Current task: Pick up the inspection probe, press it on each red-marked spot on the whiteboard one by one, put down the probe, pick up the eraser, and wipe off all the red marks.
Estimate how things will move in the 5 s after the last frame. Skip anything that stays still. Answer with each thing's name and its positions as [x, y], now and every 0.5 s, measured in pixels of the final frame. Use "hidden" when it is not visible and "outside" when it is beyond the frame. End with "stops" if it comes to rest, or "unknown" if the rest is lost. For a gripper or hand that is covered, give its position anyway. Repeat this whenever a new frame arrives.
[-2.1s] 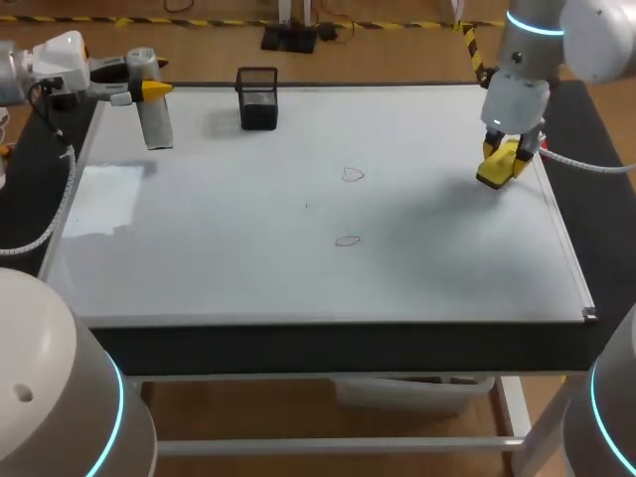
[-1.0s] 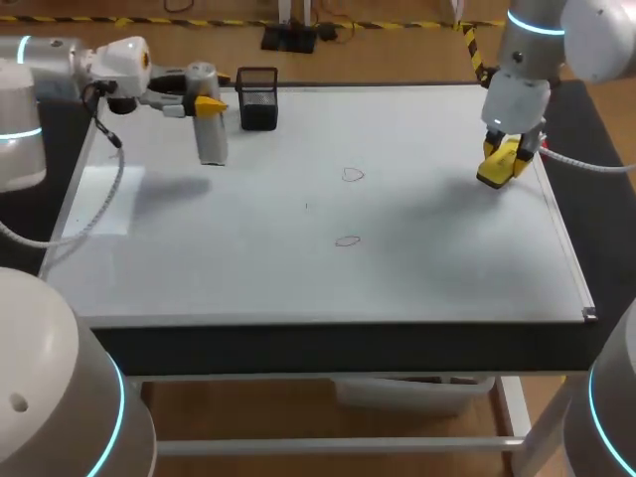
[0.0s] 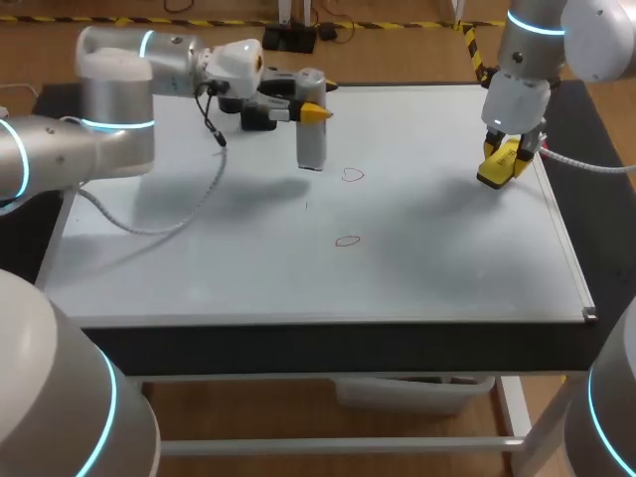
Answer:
gray inspection probe: [311, 119] [336, 125] [348, 128] [354, 132] [354, 134] [355, 134] [354, 134] [352, 132] [334, 125] [306, 121] [274, 119]
robot's left gripper: [327, 97] [354, 102] [366, 107] [372, 110] [372, 113] [372, 114] [372, 113] [369, 110] [350, 101] [320, 98] [286, 97]

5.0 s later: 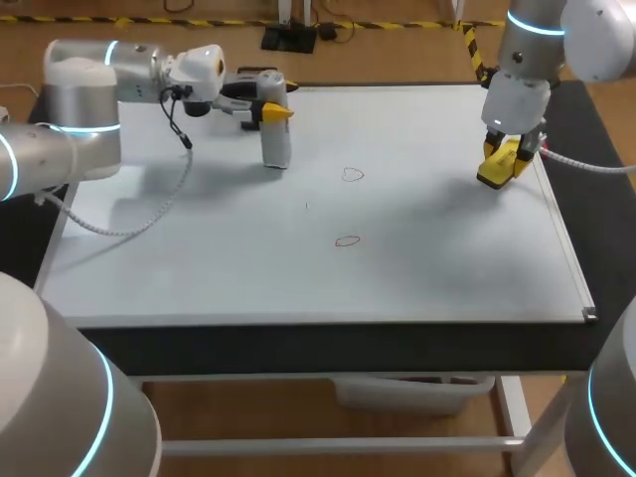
gray inspection probe: [274, 119] [244, 118] [224, 118] stops
yellow whiteboard eraser: [501, 164] [501, 164] [485, 158] [448, 155] [411, 154] [374, 161] [351, 166] [346, 169] [354, 169] [367, 167] [385, 165]
robot's left gripper: [286, 97] [256, 95] [235, 94] stops
robot's right gripper: [505, 165] [505, 165] [487, 159] [451, 154] [411, 156] [374, 162] [350, 168] [347, 170] [352, 171] [369, 169] [384, 168]

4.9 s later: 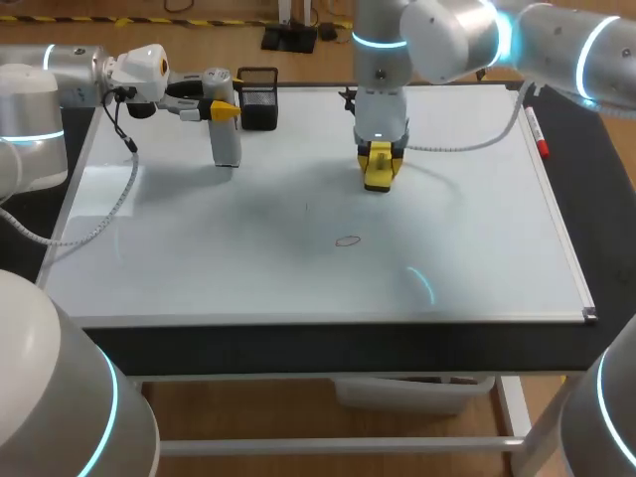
gray inspection probe: [223, 117] [223, 117] [223, 117] [223, 117] [223, 117] [223, 118] [247, 139] [280, 164] [318, 187] [341, 194] [346, 196]
yellow whiteboard eraser: [380, 167] [406, 155] [432, 143] [466, 144] [478, 147] stops
robot's left gripper: [234, 94] [234, 94] [234, 94] [234, 94] [234, 94] [234, 94] [254, 111] [294, 143] [335, 169] [359, 176] [366, 180]
robot's right gripper: [381, 168] [392, 154] [431, 143] [471, 147] [482, 150] stops

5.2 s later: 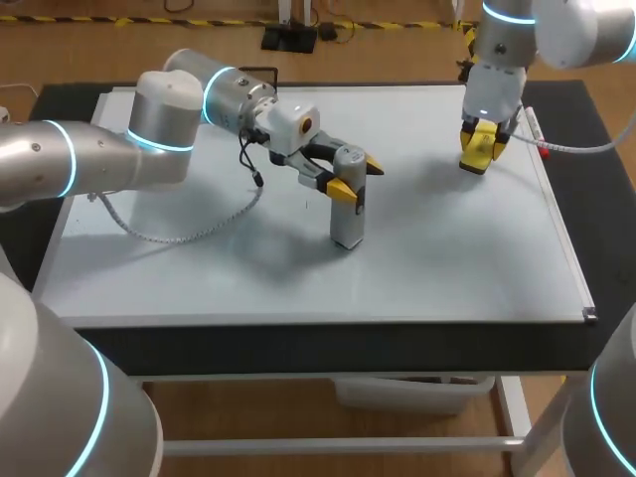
gray inspection probe: [348, 197] [347, 198] [347, 198] [347, 198] [334, 176] [275, 145] [227, 142] [194, 141] stops
yellow whiteboard eraser: [480, 148] [480, 148] [480, 148] [480, 148] [480, 148] [480, 148] [480, 148] [477, 149] [458, 157] [417, 179] [380, 199]
robot's left gripper: [366, 180] [364, 182] [364, 181] [365, 181] [351, 160] [289, 123] [232, 116] [202, 118] stops
robot's right gripper: [482, 150] [482, 150] [482, 150] [482, 150] [482, 150] [482, 150] [482, 150] [482, 150] [465, 156] [415, 177] [380, 201]

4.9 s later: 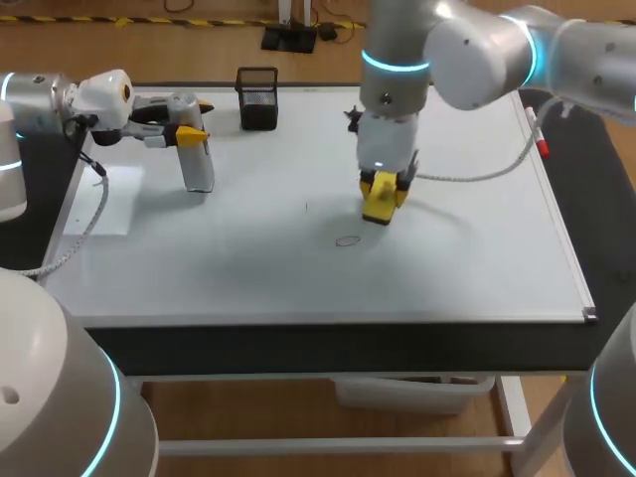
yellow whiteboard eraser: [382, 198] [370, 209] [358, 221] [350, 227] [341, 232] [330, 235] [333, 236] [351, 241] [365, 242] [377, 236] [384, 222]
robot's right gripper: [384, 199] [365, 216] [361, 218] [357, 221] [339, 232] [331, 233] [333, 235] [353, 240] [368, 242] [379, 235] [386, 220]

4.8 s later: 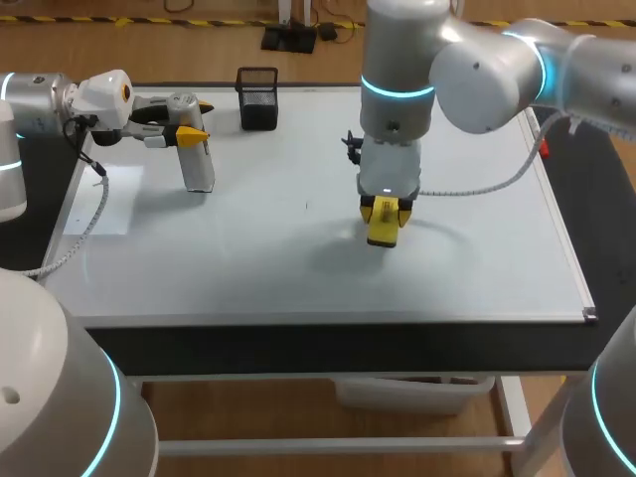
yellow whiteboard eraser: [384, 222] [384, 222] [392, 205] [392, 165] [385, 133] [383, 118] [389, 115] [395, 111] [401, 111] [408, 114] [414, 117]
robot's right gripper: [386, 220] [386, 220] [392, 206] [394, 165] [386, 133] [378, 116] [373, 112] [392, 111] [404, 113] [415, 117] [416, 119]

